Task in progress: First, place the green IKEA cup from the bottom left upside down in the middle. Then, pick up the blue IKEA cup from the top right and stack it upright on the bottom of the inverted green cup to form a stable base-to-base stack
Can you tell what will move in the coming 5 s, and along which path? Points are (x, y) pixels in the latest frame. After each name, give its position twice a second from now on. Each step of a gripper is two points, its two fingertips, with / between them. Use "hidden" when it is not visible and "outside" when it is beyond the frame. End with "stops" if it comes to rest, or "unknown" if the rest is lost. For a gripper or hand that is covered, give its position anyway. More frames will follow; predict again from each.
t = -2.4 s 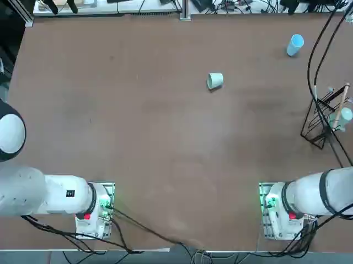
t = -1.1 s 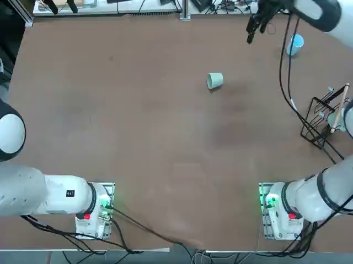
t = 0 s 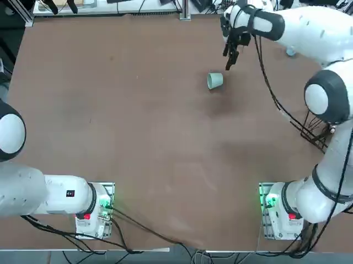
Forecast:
green cup: (215, 80) (215, 80) (215, 80) (215, 80) (215, 80) (215, 81) (215, 81) (216, 79) (222, 72) (245, 62) (271, 59)
right gripper: (227, 70)/(224, 56) (224, 76)/(220, 63) (224, 79)/(219, 67) (224, 83)/(218, 70) (223, 86)/(217, 73) (222, 87)/(216, 74) (221, 87)/(216, 74) (221, 86)/(217, 73) (228, 79)/(224, 65) (251, 67)/(247, 54) (278, 62)/(271, 53)

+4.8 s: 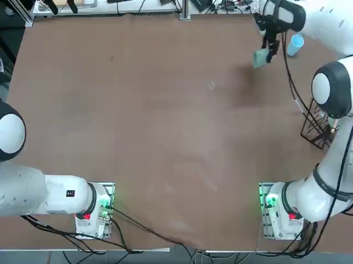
green cup: (261, 58) (281, 60) (275, 75) (272, 83) (269, 90) (267, 94) stops
right gripper: (268, 62)/(263, 50) (288, 63)/(280, 56) (275, 80)/(279, 68) (271, 86)/(276, 76) (266, 92)/(273, 83) (263, 95)/(272, 85) (262, 94)/(272, 82) (265, 85)/(274, 71) (270, 61)/(281, 47) (283, 40)/(296, 31) (289, 38)/(301, 30)

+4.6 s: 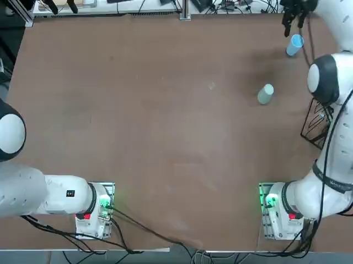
blue cup: (295, 45) (295, 45) (295, 45) (295, 45) (295, 45) (297, 43) (300, 35) (297, 31) (290, 36) (288, 42) (282, 52)
right gripper: (286, 36)/(300, 28) (289, 38)/(302, 31) (291, 42)/(302, 35) (288, 47)/(297, 40) (289, 49)/(296, 43) (292, 46)/(296, 41) (296, 37)/(300, 33) (292, 31)/(297, 27) (284, 36)/(290, 32) (281, 42)/(287, 38) (275, 51)/(281, 47)

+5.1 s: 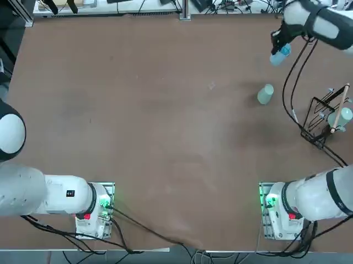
blue cup: (280, 54) (276, 66) (276, 77) (275, 80) stops
right gripper: (273, 54)/(280, 50) (269, 66)/(276, 62) (269, 76)/(275, 72) (268, 80)/(274, 76) (267, 82)/(274, 78) (267, 82)/(274, 78) (267, 82)/(274, 78) (267, 83)/(274, 79) (264, 84)/(274, 81) (268, 69)/(281, 66) (271, 54)/(287, 50)

